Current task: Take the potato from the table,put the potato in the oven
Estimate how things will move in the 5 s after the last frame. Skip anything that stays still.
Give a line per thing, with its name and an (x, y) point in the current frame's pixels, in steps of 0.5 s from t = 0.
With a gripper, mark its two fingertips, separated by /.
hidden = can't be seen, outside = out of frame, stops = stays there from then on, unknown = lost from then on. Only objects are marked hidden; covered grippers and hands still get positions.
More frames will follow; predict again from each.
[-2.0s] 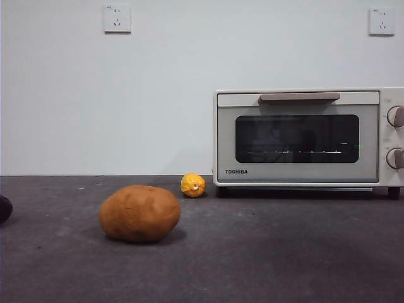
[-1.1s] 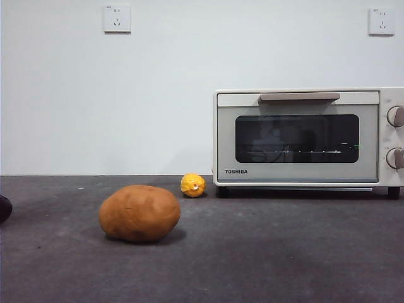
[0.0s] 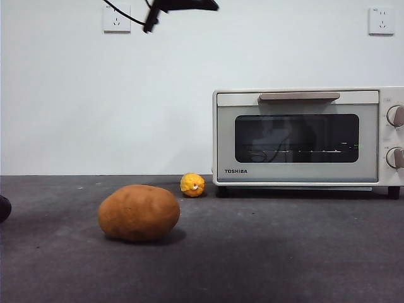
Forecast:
oven door with glass window: (298, 137) (298, 137) (298, 137) (298, 137) (299, 137) (301, 140) (305, 150) (306, 154) (307, 167) (308, 187) (308, 187)
black robot gripper: (217, 10)/(218, 8) (254, 57)/(256, 55) (273, 74)/(276, 72) (280, 95)/(283, 93) (280, 94)/(283, 92) (297, 105)/(301, 103) (314, 132)/(319, 129) (318, 143)/(323, 139) (323, 177)/(328, 175) (320, 193)/(324, 190) (323, 200)/(327, 197)

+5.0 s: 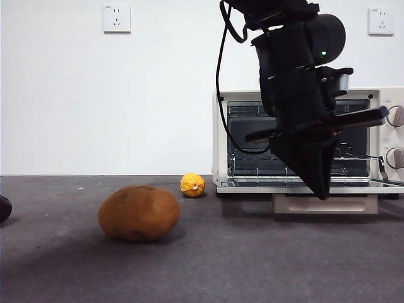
brown potato: (140, 213) (140, 213) (140, 213) (140, 213) (140, 213) (140, 213) (140, 213) (140, 213) (142, 212) (127, 125) (187, 104)
black robot gripper: (323, 200)/(328, 198) (330, 98)/(334, 96) outside outside outside (161, 48)/(173, 46) (120, 153)/(166, 148) (103, 205)/(159, 198) (121, 226)/(166, 213) (105, 132)/(156, 124) (168, 115)/(209, 102)

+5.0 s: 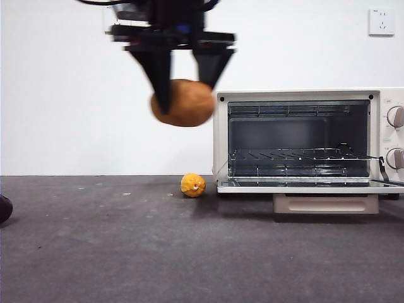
brown potato: (183, 103) (273, 125) (280, 120) (286, 126) (282, 137) (282, 139) stops
black robot gripper: (164, 114)/(205, 101) (253, 136)/(297, 123) (261, 127)/(302, 121) (266, 134)/(305, 130) (263, 143)/(299, 141) (262, 135)/(305, 133) (259, 117)/(319, 116) outside outside (189, 96)/(191, 93) (196, 170)/(199, 168)

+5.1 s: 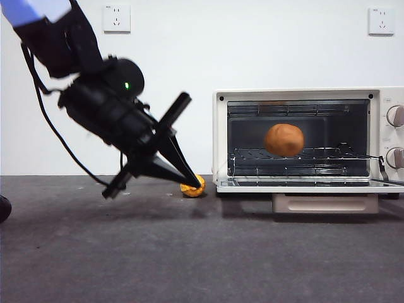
brown potato: (284, 140) (284, 140) (284, 140) (284, 140) (284, 139) (283, 131) (280, 131) (277, 134) stops
oven door with glass window: (308, 187) (308, 187) (308, 187) (308, 186) (308, 182) (307, 157) (304, 144) (300, 138) stops
black robot gripper: (198, 187)/(201, 186) (202, 202)/(205, 200) (214, 212)/(217, 210) (223, 206)/(226, 203) (228, 201)/(230, 199) (237, 171)/(239, 168) (241, 139)/(243, 137) (234, 114)/(236, 112) (232, 90)/(234, 88) outside outside

